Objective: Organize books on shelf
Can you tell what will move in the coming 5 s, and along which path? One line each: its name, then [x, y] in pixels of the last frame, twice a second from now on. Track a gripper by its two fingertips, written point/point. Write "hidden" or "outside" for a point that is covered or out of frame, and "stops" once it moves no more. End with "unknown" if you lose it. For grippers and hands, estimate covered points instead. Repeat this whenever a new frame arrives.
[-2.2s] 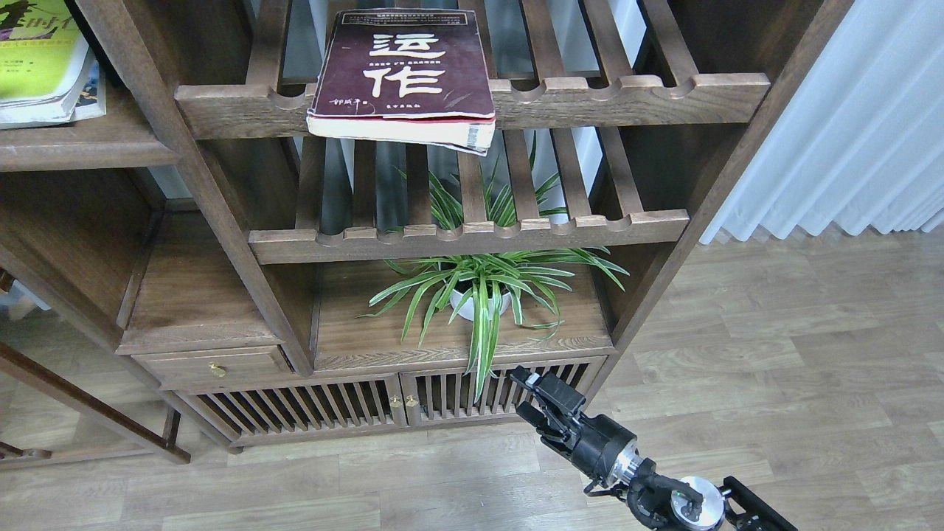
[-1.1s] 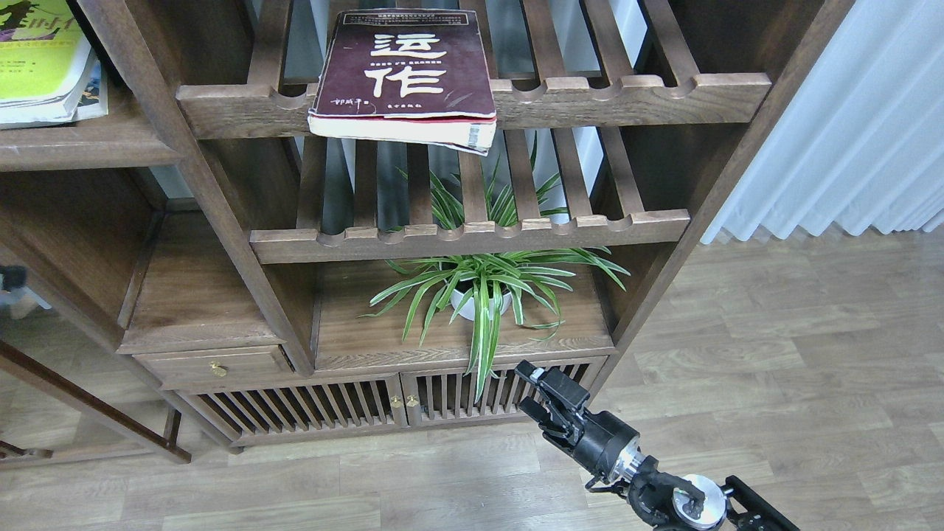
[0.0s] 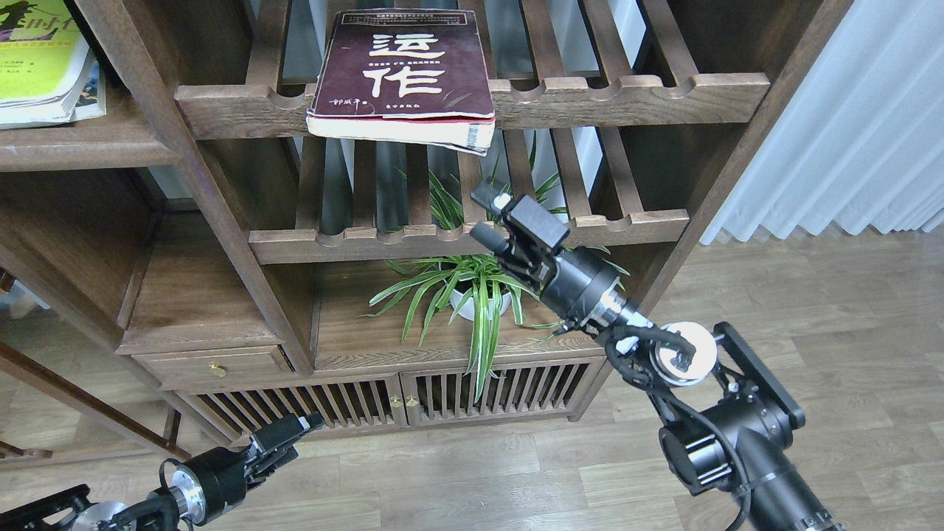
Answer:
maroon book with white characters: [403, 77] [403, 76] [403, 74] [403, 77] [403, 77] [403, 77] [403, 77] [403, 77] [403, 77] [399, 74] [386, 67]
robot's left gripper: [302, 416]/[332, 467] [288, 434]/[318, 484] [277, 441]/[308, 491] [273, 452]/[304, 502] [265, 464]/[296, 514] [265, 465]/[296, 516] [265, 469]/[296, 520] [262, 479]/[294, 529] [259, 479]/[291, 529] [255, 480]/[286, 530] [247, 481]/[279, 530]
robot's right gripper: [499, 186]/[450, 237] [521, 102]/[465, 155] [509, 61]/[454, 120] [533, 112]/[478, 164] [579, 54]/[514, 105] [530, 75]/[470, 133] [529, 48]/[471, 110] [541, 46]/[484, 105] [490, 72]/[443, 132] [481, 60]/[443, 108] [453, 56]/[436, 79]

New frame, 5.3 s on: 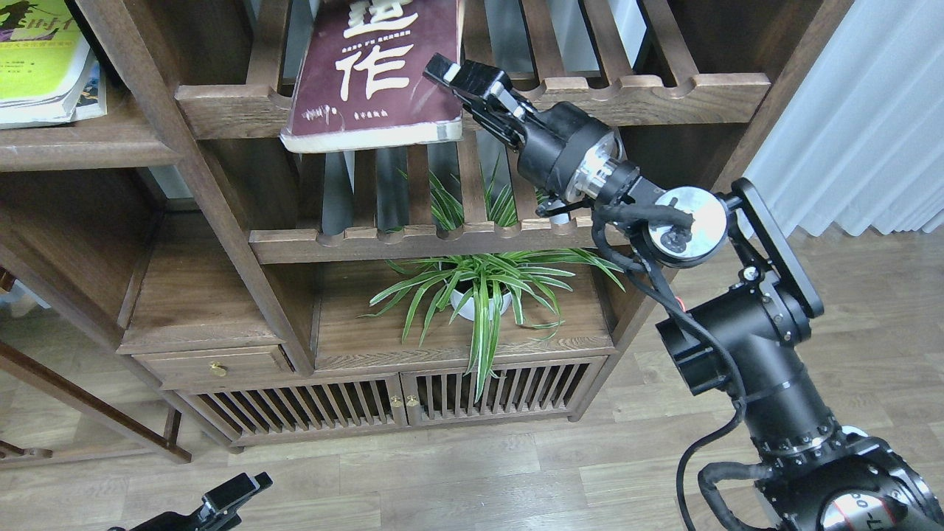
maroon book with white characters: [379, 62] [412, 74] [442, 109] [435, 135] [429, 156] [427, 163] [426, 163] [434, 152] [448, 150] [415, 182] [358, 237]
robot's left gripper: [246, 481]/[278, 530] [242, 472]/[276, 520] [288, 395]/[328, 439] [342, 221]/[392, 268] [369, 196]/[422, 251] [307, 189]/[365, 238] [347, 176]/[405, 229] [423, 161]/[447, 183] [456, 183]/[456, 183] [410, 200]/[410, 200] [334, 251]/[334, 251]
robot's right gripper: [442, 66]/[440, 68] [479, 102]/[477, 105] [518, 176]/[516, 177] [494, 200]/[492, 202] [489, 206]/[488, 208] [492, 213]/[490, 215] [491, 211]/[489, 213] [488, 209]/[486, 211] [498, 198]/[473, 228] [507, 220]/[463, 283] [514, 245]/[472, 303]

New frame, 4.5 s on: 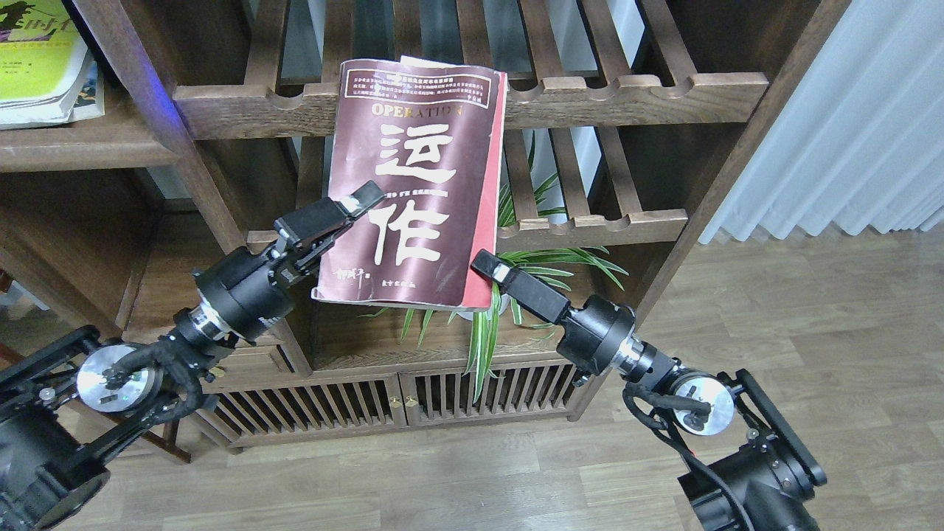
maroon book with white characters: [413, 184] [354, 240] [265, 260] [177, 260] [94, 247] [6, 67] hidden hidden hidden hidden hidden
robot's left gripper: [406, 200]/[406, 200] [331, 253]/[331, 253] [234, 276]/[234, 276] [109, 270]/[109, 270] outside outside outside outside outside outside outside
robot's right gripper: [507, 222]/[464, 285] [513, 247]/[472, 304] [518, 252]/[477, 306] [513, 252]/[472, 305] [514, 248]/[473, 300] [513, 251]/[473, 303] [514, 254]/[474, 305] [514, 254]/[474, 306] [517, 255]/[477, 306] stops

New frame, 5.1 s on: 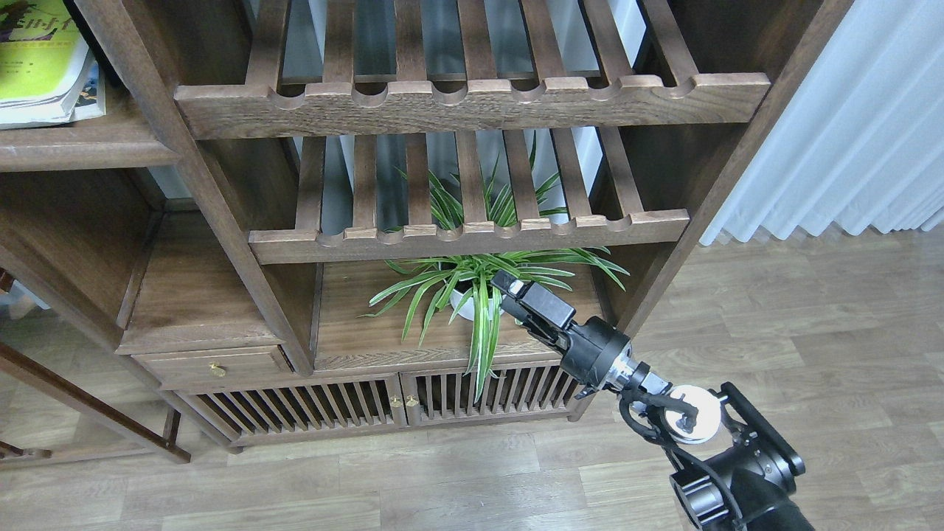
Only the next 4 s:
maroon book with white characters: hidden [2, 8] [40, 47] stops
robot's left gripper: outside outside outside outside outside outside outside [79, 351]/[83, 425] [228, 376]/[258, 427]
robot's right gripper: [521, 262]/[480, 312] [522, 264]/[481, 314] [521, 267]/[481, 316] [522, 269]/[482, 318] [525, 274]/[484, 322] [528, 277]/[486, 325] [530, 281]/[488, 328] [533, 297]/[493, 342] [529, 292]/[489, 338]

